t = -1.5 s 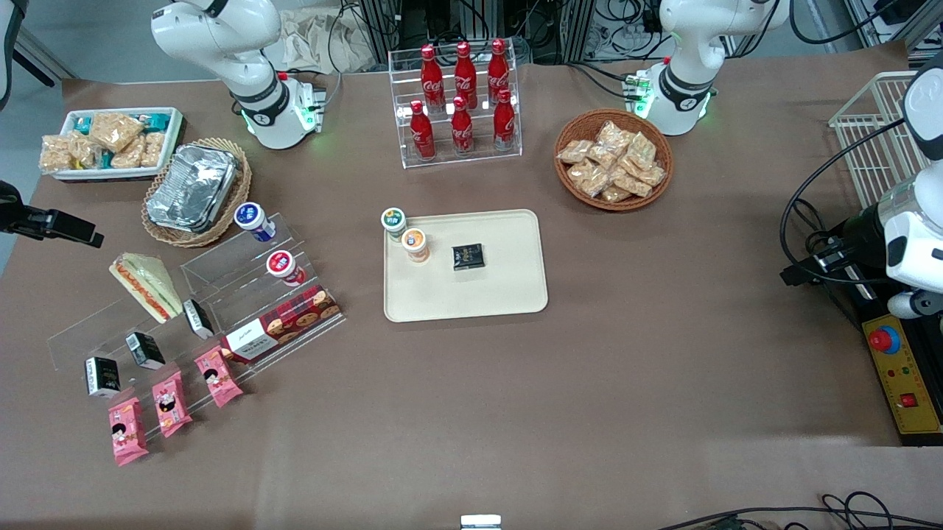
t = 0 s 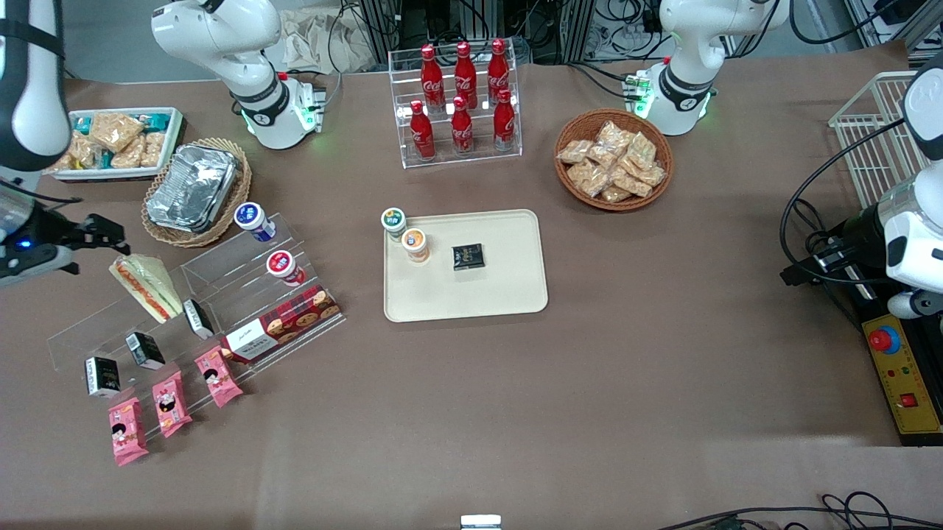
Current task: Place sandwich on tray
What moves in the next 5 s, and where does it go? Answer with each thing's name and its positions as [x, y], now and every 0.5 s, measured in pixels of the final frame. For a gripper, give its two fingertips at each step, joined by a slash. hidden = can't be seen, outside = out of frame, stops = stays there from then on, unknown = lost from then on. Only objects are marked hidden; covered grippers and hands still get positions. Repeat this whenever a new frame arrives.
wrapped triangular sandwich: [146, 286] [146, 286] [146, 286] [164, 283] [192, 280] [219, 276] [330, 255] [424, 256] [446, 283] [457, 294] [463, 294]
gripper: [79, 269]/[126, 251] [117, 281]/[160, 262] [126, 289]/[168, 270] [141, 293]/[165, 281] [142, 292]/[151, 286] [170, 277]/[178, 268] [320, 257]/[322, 247] [423, 254]/[422, 246] [451, 283]/[448, 276] [463, 287]/[462, 280] [463, 297]/[460, 273]

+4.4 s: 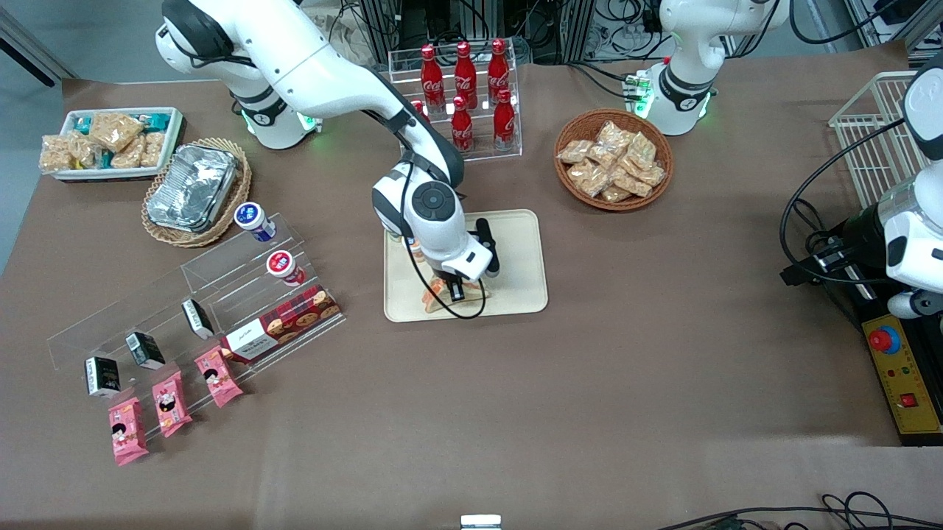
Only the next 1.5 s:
gripper: [458, 291]/[456, 284] [467, 289]/[465, 272] [430, 304]/[433, 266] [329, 299]/[354, 259]

